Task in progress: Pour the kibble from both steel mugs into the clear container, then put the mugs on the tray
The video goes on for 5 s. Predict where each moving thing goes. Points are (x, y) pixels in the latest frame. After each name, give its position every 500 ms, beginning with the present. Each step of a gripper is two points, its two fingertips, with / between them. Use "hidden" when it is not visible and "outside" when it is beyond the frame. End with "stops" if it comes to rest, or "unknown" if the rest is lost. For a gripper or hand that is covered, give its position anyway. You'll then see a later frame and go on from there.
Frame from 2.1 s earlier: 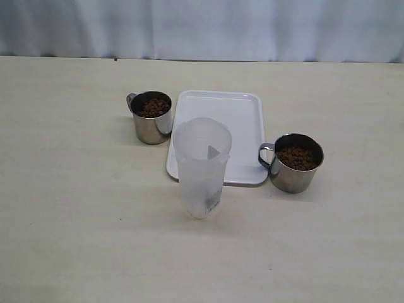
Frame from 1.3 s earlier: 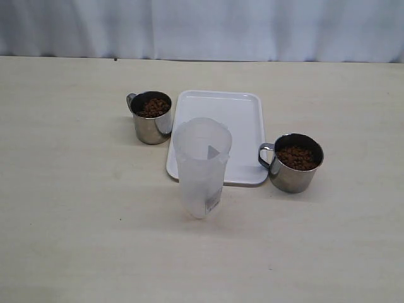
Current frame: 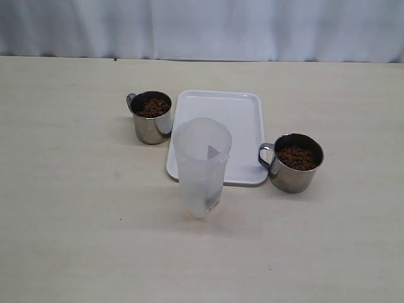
robot's left gripper: outside outside (34, 89)/(34, 89) (70, 101)/(70, 101) (90, 127)/(90, 127) (105, 128)/(121, 144) (126, 124)/(142, 143) (138, 116)/(157, 137) (142, 105)/(162, 126) (148, 108)/(167, 128) (155, 100)/(173, 121)

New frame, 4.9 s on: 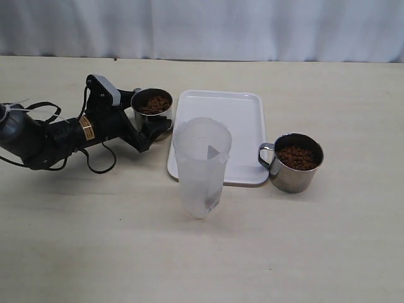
steel mug: (153, 114) (153, 113) (153, 112) (136, 102) (117, 60) (125, 79) (140, 104) (136, 88) (136, 76) (148, 74) (153, 73)
robot's left gripper: (152, 101)/(171, 122) (157, 98)/(177, 118) (157, 101)/(176, 120) (142, 93)/(159, 109) (125, 43)/(145, 66) (125, 62)/(145, 89) (149, 92)/(164, 126) (144, 70)/(159, 107) (150, 58)/(165, 98) (165, 60)/(177, 102) (165, 59)/(175, 103)

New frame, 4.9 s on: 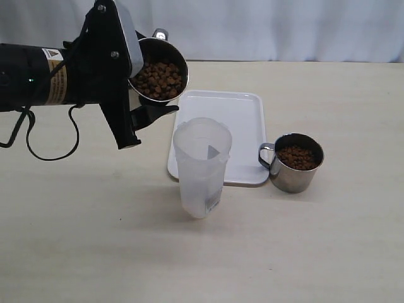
steel mug: (153, 74) (154, 72) (172, 73) (172, 75) (173, 76) (168, 74) (169, 76) (168, 72) (173, 73) (177, 70) (178, 67)
robot's left gripper: (165, 59)/(175, 102) (166, 57)/(175, 100) (185, 57)/(190, 103) (188, 57)/(188, 104) (183, 57)/(181, 102) (184, 58)/(180, 102) (187, 59)/(180, 103) (189, 56)/(180, 99) (190, 57)/(180, 100) (191, 56)/(180, 99) (192, 51)/(179, 94)

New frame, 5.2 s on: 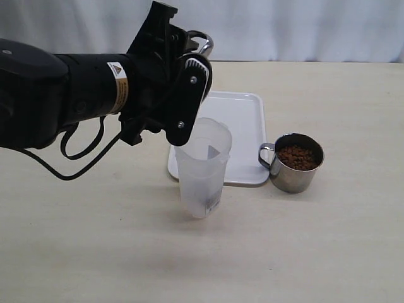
robot's left gripper: (192, 51)/(179, 94) (192, 49)/(178, 91) (192, 48)/(177, 89) (195, 48)/(180, 90) (197, 47)/(180, 87) (197, 46)/(180, 87) (197, 46)/(179, 86) (197, 46)/(179, 86) stops

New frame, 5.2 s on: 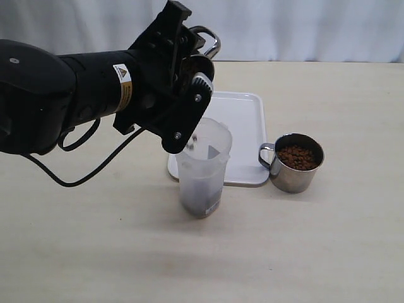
robot's left gripper: (197, 45)/(176, 84) (197, 46)/(176, 83) (198, 46)/(176, 83) (201, 46)/(179, 83) (202, 47)/(178, 83) (202, 47)/(178, 82) (203, 47)/(178, 82) (204, 48)/(177, 81) (205, 49)/(178, 81) (209, 50)/(180, 82) (205, 47)/(175, 78)

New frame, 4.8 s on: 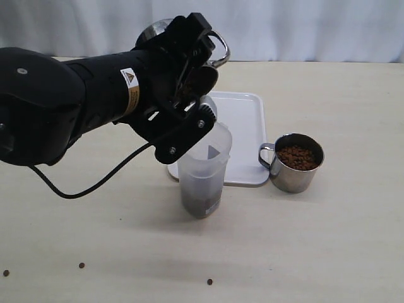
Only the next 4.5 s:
steel mug: (182, 59) (182, 59) (185, 61) (185, 61) (185, 61) (189, 65) (191, 67) stops
robot's left gripper: (205, 48)/(176, 78) (206, 48)/(176, 79) (209, 51)/(179, 81) (209, 51)/(178, 80) (210, 53)/(179, 80) (216, 58)/(183, 83) (217, 59)/(183, 83) (225, 64)/(190, 87) (223, 61)/(187, 84) (220, 60)/(184, 81)

